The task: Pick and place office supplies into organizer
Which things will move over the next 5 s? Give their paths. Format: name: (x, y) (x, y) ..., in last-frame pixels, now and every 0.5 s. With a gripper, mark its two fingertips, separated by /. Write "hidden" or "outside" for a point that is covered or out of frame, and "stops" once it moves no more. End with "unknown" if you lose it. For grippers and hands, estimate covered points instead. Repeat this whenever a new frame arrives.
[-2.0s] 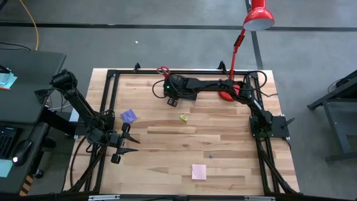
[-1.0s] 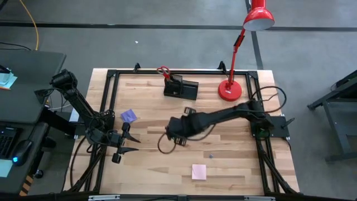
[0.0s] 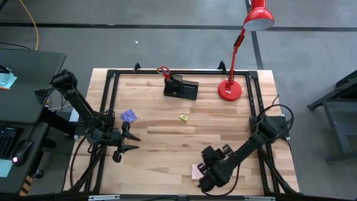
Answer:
robot's left gripper: (141, 141)/(139, 147) (141, 139)/(140, 145) (139, 142)/(137, 148) (139, 146)/(136, 152) (137, 150)/(134, 156) (137, 151)/(134, 157) (137, 151)/(134, 157) (137, 151)/(134, 157) (138, 149)/(135, 155) (139, 145)/(136, 152) (140, 144)/(137, 150)
robot's right gripper: (210, 154)/(214, 151) (211, 157)/(216, 155) (204, 153)/(209, 153) (204, 157)/(207, 157) (209, 153)/(210, 153) (211, 156)/(212, 156) (211, 156)/(214, 156) (213, 162)/(215, 160) (203, 161)/(205, 159) (185, 168)/(186, 166) (204, 151)/(204, 150)

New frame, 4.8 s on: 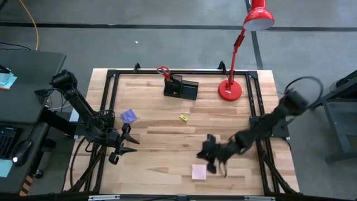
robot's right gripper: (196, 157)/(196, 155) (210, 150)/(210, 149) (213, 157)/(212, 153) (213, 153)/(213, 149) (213, 156)/(212, 152) (212, 155)/(212, 152) (208, 153)/(207, 152) (191, 136)/(191, 134) (174, 111)/(175, 110) (171, 91)/(172, 90) (176, 92)/(176, 91)

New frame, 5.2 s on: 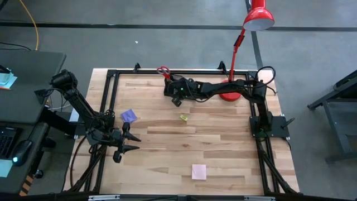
robot's right gripper: (176, 92)/(177, 91) (175, 92)/(176, 91) (172, 93)/(175, 90) (174, 106)/(177, 102) (175, 117)/(177, 112) (179, 120)/(183, 114) (182, 119)/(186, 114) (180, 120)/(185, 114) (182, 121)/(185, 117) stops

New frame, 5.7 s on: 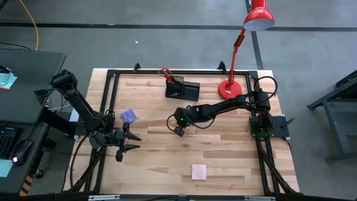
robot's right gripper: (177, 123)/(177, 123) (176, 125)/(176, 125) (176, 126)/(176, 126) (174, 126)/(174, 126) (169, 128)/(172, 123) (174, 128)/(177, 123) (175, 124)/(175, 124) (171, 108)/(171, 108) (176, 93)/(176, 92) stops

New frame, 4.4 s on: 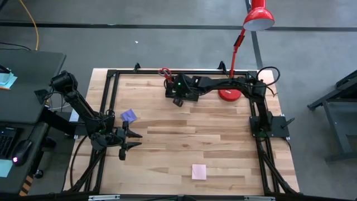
robot's right gripper: (176, 93)/(176, 93) (175, 93)/(176, 91) (171, 97)/(174, 92) (175, 124)/(176, 119) (195, 153)/(196, 147) (195, 175)/(196, 169) (198, 180)/(198, 174) (199, 181)/(200, 176) (199, 179)/(199, 173) (196, 177)/(196, 176) (193, 171)/(193, 171)

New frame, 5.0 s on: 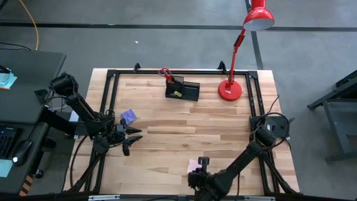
robot's right gripper: (193, 171)/(193, 171) (194, 171)/(196, 163) (196, 173)/(197, 164) (195, 169)/(196, 168) (196, 167)/(196, 167) (199, 174)/(200, 168) (194, 168)/(196, 157) (194, 167)/(196, 155) (195, 169)/(196, 161) (195, 160)/(195, 160) (190, 153)/(190, 153)

